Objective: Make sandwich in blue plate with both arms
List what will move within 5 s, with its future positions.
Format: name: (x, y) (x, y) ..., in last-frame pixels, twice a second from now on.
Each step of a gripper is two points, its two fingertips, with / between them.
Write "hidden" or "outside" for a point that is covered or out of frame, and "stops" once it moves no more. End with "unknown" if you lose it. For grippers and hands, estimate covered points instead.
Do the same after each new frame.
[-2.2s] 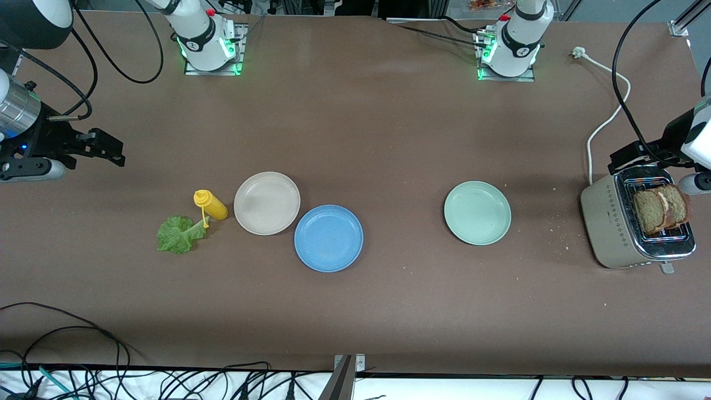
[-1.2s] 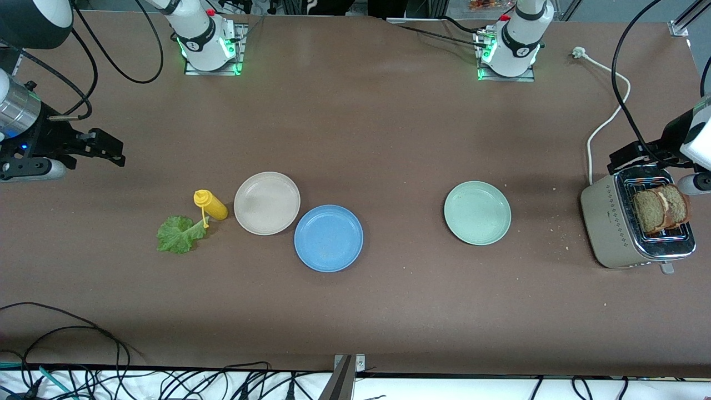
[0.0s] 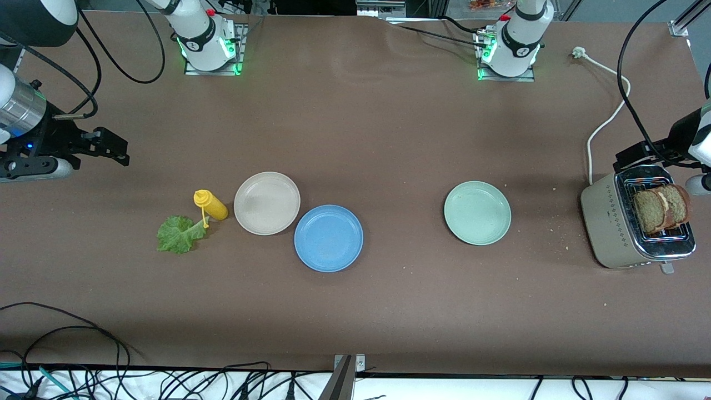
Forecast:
bread slice: (649, 211) (649, 211) (649, 211) (649, 211) (649, 211) (649, 211) (649, 211) (650, 208) (569, 209) (489, 210) (399, 224)
robot's left gripper: (616, 168)/(661, 163) (624, 169)/(668, 162) (656, 180)/(697, 174) (650, 200)/(688, 193) (641, 203)/(676, 196) (639, 204)/(667, 199) (649, 203)/(654, 202) (674, 189)/(678, 188) (623, 171)/(626, 170) (499, 189)/(502, 187) (396, 208)/(399, 206)

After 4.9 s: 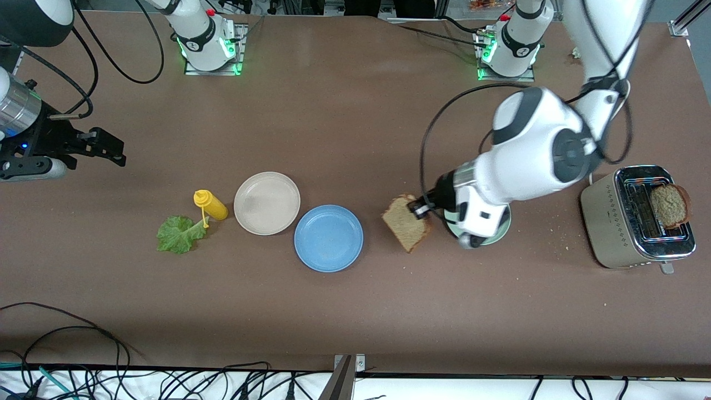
bread slice: (407, 223) (344, 233) (328, 236) (323, 237) (320, 236) (323, 236) (327, 237) stops
robot's left gripper: (406, 207)/(408, 205) (344, 215)/(346, 214) (326, 220)/(328, 219) (321, 221)/(324, 220) (318, 219)/(320, 218) (314, 223)/(326, 216) (319, 220)/(343, 207) (325, 210)/(350, 197) (358, 213)/(386, 199) (445, 219)/(477, 202) (543, 217)/(578, 203)
robot's right gripper: (77, 165)/(122, 162) (76, 165)/(121, 162) (76, 165)/(121, 162) (76, 165)/(121, 162) (76, 165)/(121, 162) (76, 165)/(121, 162) (76, 165)/(121, 162) (76, 165)/(121, 162) (77, 165)/(122, 162) (88, 166)/(133, 162) (101, 165)/(145, 158)

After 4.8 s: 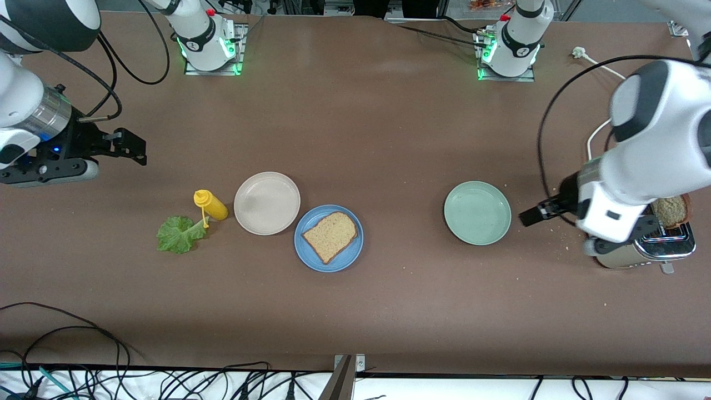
green lettuce leaf: (179, 234) (179, 234) (179, 234) (179, 234) (179, 234) (179, 234) (179, 234) (180, 234) (182, 235) (179, 233) (171, 220)
robot's left gripper: (521, 219)/(556, 204) (564, 217)/(601, 207) (575, 218)/(615, 209) stops
robot's right gripper: (98, 166)/(143, 161) (104, 163)/(147, 153) (92, 166)/(135, 157) (103, 200)/(142, 191) (131, 226)/(166, 216) (138, 242)/(170, 232) (152, 245)/(181, 235) (162, 244)/(191, 234) (173, 243)/(184, 239) (173, 242)/(176, 240) (161, 228)/(164, 227)

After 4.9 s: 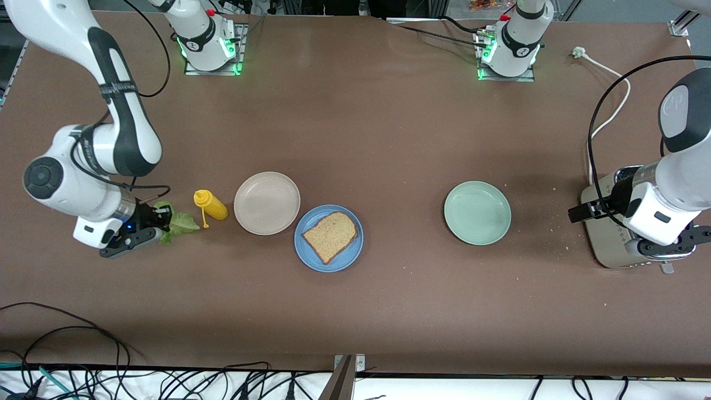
green lettuce leaf: (172, 222) (163, 199) (202, 188) (249, 186) (301, 201) (321, 220) (326, 225) (331, 230) (330, 233) stops
robot's right gripper: (163, 230)/(166, 229) (148, 207)/(151, 206) (167, 192)/(170, 191) (244, 188)/(248, 187) (296, 206)/(299, 206) (312, 226)/(315, 226) (320, 230)/(323, 230) (317, 230)/(326, 231) (307, 228)/(337, 230) (300, 232)/(331, 234) (264, 232)/(297, 229)

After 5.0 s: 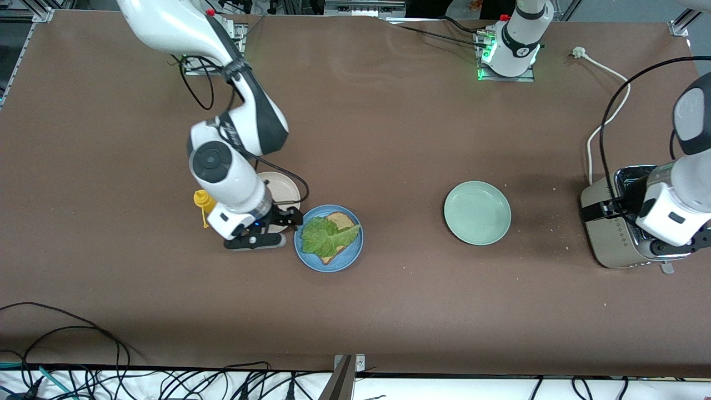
robot's left gripper: (583, 217)/(624, 209) (661, 207)/(704, 201) (678, 204)/outside (692, 201)/outside (696, 205)/outside (691, 207)/outside (685, 207)/outside (681, 211)/outside (677, 210)/(710, 199) (669, 209)/(699, 199) (668, 209)/(695, 199)
robot's right gripper: (261, 231)/(294, 228) (207, 212)/(241, 200) (146, 196)/(177, 171) (136, 183)/(155, 150) (148, 192)/(156, 158) (167, 202)/(170, 171) (188, 207)/(189, 178) (204, 209)/(205, 181) (209, 212)/(210, 184) (216, 217)/(219, 188) (222, 214)/(223, 196)

